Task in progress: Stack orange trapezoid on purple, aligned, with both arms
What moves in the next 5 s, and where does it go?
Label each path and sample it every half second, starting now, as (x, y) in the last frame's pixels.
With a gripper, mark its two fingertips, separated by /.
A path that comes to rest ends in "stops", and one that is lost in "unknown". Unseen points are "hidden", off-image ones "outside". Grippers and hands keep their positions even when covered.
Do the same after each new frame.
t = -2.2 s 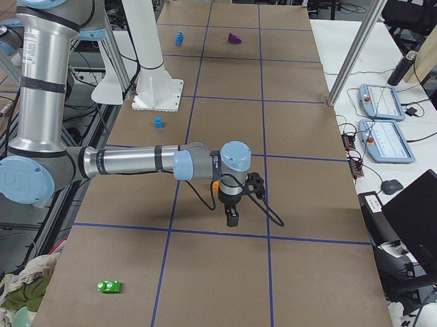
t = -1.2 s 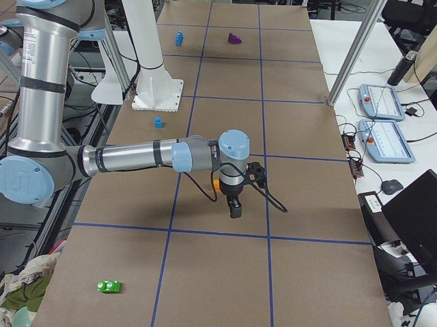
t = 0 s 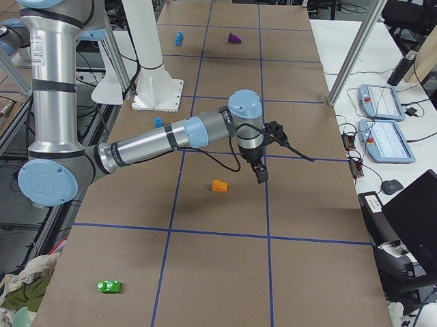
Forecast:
purple trapezoid block: (234, 39) (234, 39) (234, 39) (234, 39) (234, 39) (236, 39) (238, 39) (238, 58) (240, 74) (244, 90) (244, 95)
robot's left gripper: outside (242, 3)/(239, 7) (236, 22)/(235, 28) (233, 33)/(231, 40) (230, 38)/(229, 43) (230, 40)/(229, 43) (233, 40)/(233, 43) (234, 57)/(234, 60) (235, 81)/(235, 85) (239, 93)/(239, 96) (240, 96)/(240, 99)
robot's right gripper: (251, 161)/(262, 180) (248, 152)/(257, 171) stops

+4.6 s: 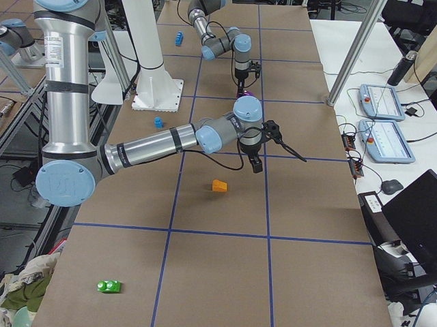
orange trapezoid block: (219, 186) (219, 186) (219, 186) (219, 186) (219, 186) (219, 186) (219, 186) (219, 186) (219, 186) (222, 178) (231, 147)
robot's left gripper: (240, 94)/(239, 97) (240, 96)/(240, 99) (240, 96)/(240, 100) (240, 96)/(240, 100) (242, 91)/(240, 101) (245, 72)/(242, 81) (247, 34)/(241, 42) (251, 16)/(245, 23) (251, 14)/(244, 21) (251, 14)/(244, 21) (249, 8)/(244, 15)
robot's right gripper: (248, 152)/(256, 170) (248, 152)/(256, 170) (248, 152)/(257, 170) (248, 152)/(257, 170) (248, 152)/(256, 170) (246, 152)/(252, 170) (234, 159)/(236, 177) (225, 170)/(225, 187) (221, 177)/(220, 192) (220, 180)/(220, 186) (231, 156)/(231, 162)

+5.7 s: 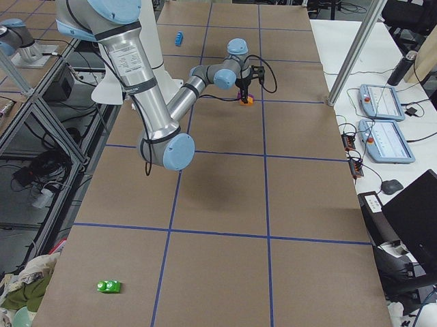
orange trapezoid block: (246, 101) (244, 94) (243, 88) (243, 86) (243, 88) stops
robot's right gripper: (246, 99)/(246, 104) (242, 82)/(242, 86) (242, 83)/(242, 87) (244, 84)/(243, 88) (243, 86)/(243, 90) (243, 88)/(242, 91) (243, 89)/(243, 93) (243, 90)/(243, 94) (242, 91)/(242, 95) (241, 93)/(240, 97) (240, 89)/(240, 98)

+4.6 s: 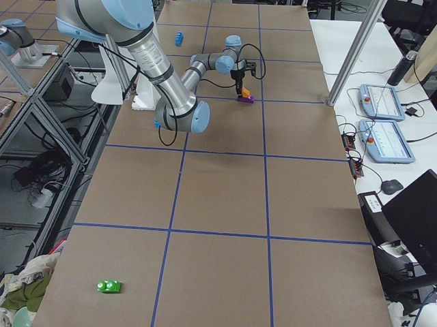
robot's right gripper: (240, 93)/(240, 98) (240, 87)/(240, 96) (240, 74)/(240, 85) (252, 84)/(254, 96) (263, 120)/(269, 135) (259, 157)/(264, 177) (239, 187)/(239, 209) (234, 192)/(233, 215) stops

